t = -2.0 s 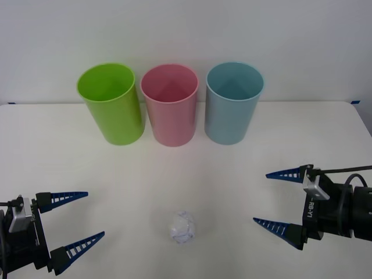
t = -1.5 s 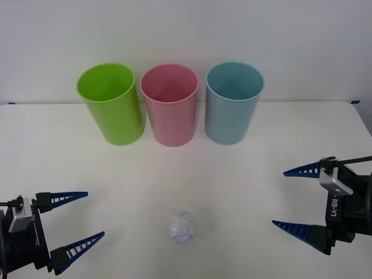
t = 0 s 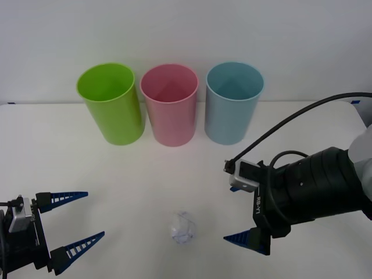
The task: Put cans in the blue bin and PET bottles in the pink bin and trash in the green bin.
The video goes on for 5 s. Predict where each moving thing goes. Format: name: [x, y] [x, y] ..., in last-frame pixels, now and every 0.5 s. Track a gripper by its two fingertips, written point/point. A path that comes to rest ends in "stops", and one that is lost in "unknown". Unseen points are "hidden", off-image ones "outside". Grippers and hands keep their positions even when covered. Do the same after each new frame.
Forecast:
crumpled white paper ball: [183, 227] [183, 227] [183, 227] [183, 227] [183, 227] [183, 227] [183, 227] [182, 227] [182, 227] [192, 212] [182, 180]
robot's right gripper: [228, 237]/[233, 192] [203, 238]/[211, 196] [188, 240]/[198, 201] [183, 243]/[194, 204] [174, 244]/[185, 207] [174, 245]/[184, 208] [172, 248]/[183, 211] [176, 240]/[182, 216] [176, 230]/[178, 224] [181, 214]/[183, 208] [186, 201]/[187, 195]

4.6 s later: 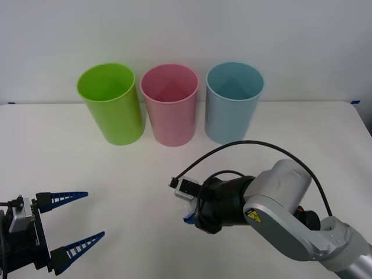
crumpled white paper ball: [194, 209] [180, 173] [166, 138] [149, 104] [122, 76] [103, 58] [103, 57] [102, 60] [101, 69] [101, 70] [110, 93]
robot's right gripper: [185, 211]/[187, 206] [182, 194]/[184, 188] [176, 142]/[179, 137] [141, 108]/[145, 103] [109, 73]/[114, 70] [94, 60]/[100, 57] [90, 62]/[95, 59] [97, 64]/[102, 61] [96, 71]/[101, 68] [96, 71]/[101, 68] [81, 74]/[108, 60]

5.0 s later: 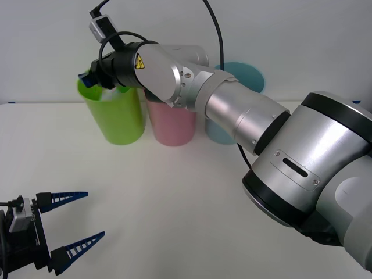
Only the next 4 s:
robot's right gripper: [81, 74]/[108, 60] [78, 76]/[111, 59] [49, 63]/[86, 47] [86, 50]/[118, 31] [149, 80]/[174, 55] [202, 142]/[220, 108] [231, 188]/[244, 149] [244, 207]/[255, 165] [246, 212]/[257, 169]

